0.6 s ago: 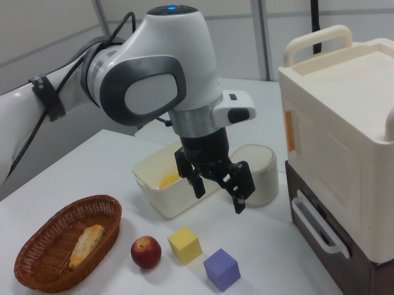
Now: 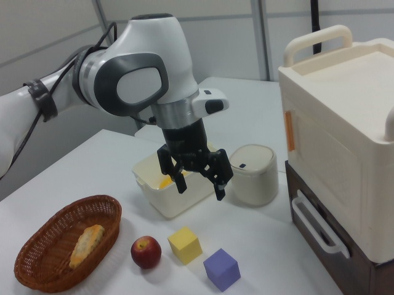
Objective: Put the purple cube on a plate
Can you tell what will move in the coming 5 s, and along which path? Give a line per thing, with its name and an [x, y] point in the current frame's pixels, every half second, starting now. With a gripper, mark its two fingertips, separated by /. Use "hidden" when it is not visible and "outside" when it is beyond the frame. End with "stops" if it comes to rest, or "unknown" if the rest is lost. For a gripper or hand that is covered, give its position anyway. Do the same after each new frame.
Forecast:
gripper: [221, 198]/[186, 192] [221, 199]/[186, 192] [210, 196]/[176, 191] [197, 190]/[164, 187] [191, 206]/[164, 198] [206, 224]/[180, 212] [226, 254]/[201, 239] [235, 267]/[211, 251] [233, 271]/[211, 257] [231, 266]/[218, 258] [238, 276]/[223, 267]

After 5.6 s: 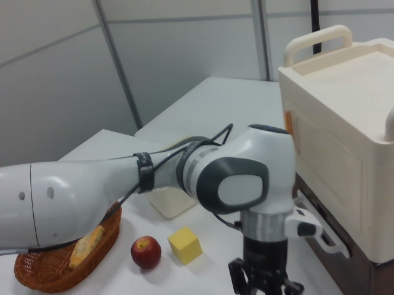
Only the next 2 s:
gripper: outside outside outside [261, 252]/[223, 245] [216, 199]/[184, 195]

